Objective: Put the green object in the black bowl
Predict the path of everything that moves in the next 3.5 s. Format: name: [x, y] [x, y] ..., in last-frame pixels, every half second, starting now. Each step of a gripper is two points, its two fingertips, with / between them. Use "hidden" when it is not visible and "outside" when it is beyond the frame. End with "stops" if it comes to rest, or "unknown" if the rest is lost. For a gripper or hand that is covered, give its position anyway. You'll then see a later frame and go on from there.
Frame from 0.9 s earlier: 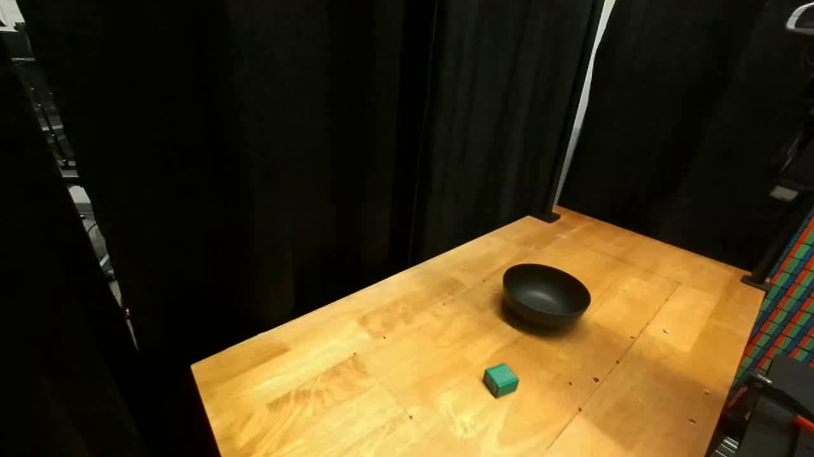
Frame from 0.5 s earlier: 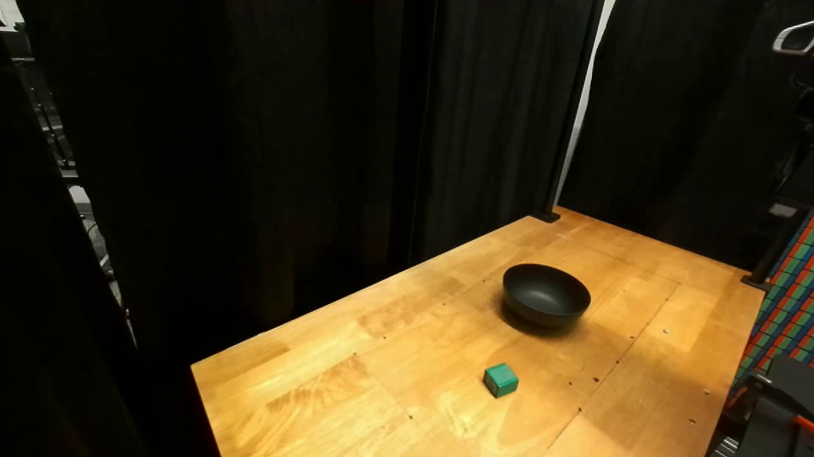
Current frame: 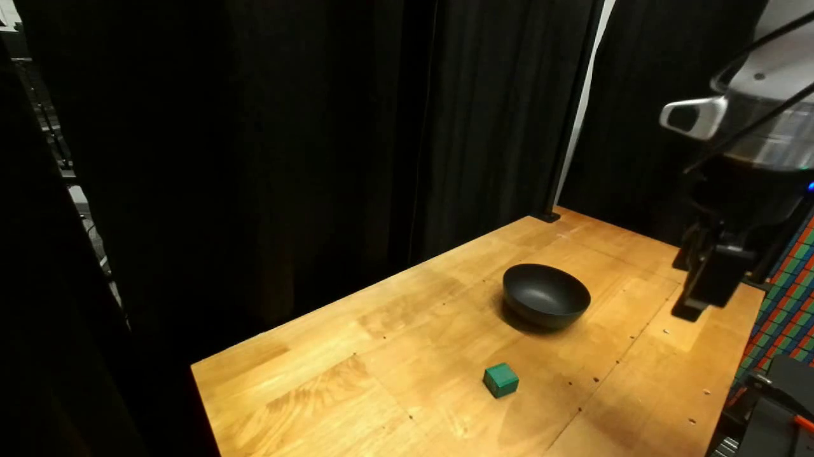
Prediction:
green cube: [501, 380] [501, 380] [501, 380] [501, 380] [507, 380] [517, 363] [526, 335] [535, 308]
gripper: [682, 267]/[684, 312] [582, 326]/[569, 373] [532, 339]/[511, 381] [506, 373]/[486, 405] [502, 377]/[487, 399] [521, 324]/[506, 345] [549, 257]/[534, 276] [562, 248]/[536, 279]

